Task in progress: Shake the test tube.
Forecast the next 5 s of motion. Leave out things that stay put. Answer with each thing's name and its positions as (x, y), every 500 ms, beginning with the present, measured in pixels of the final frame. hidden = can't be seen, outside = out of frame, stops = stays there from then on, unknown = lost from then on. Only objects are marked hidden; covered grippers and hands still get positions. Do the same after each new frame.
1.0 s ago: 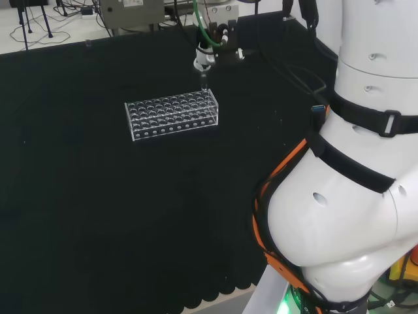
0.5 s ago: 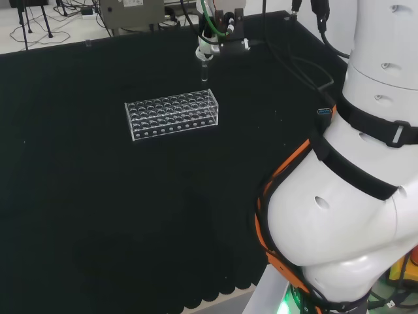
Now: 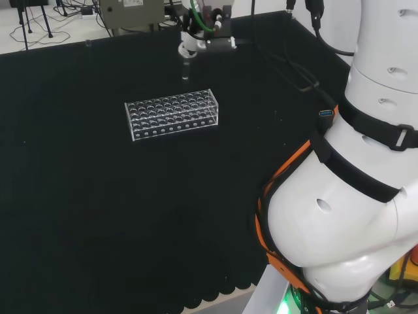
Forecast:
clear glass test tube: (186, 64) (185, 61) (224, 67) (239, 60) (202, 56) (169, 40) (189, 49) (227, 48) (230, 44) (208, 45) (187, 46)
robot's hand: (188, 47) (186, 42) (221, 49) (236, 44) (202, 37) (162, 17) (182, 29) (228, 35) (232, 27) (191, 26) (170, 23)

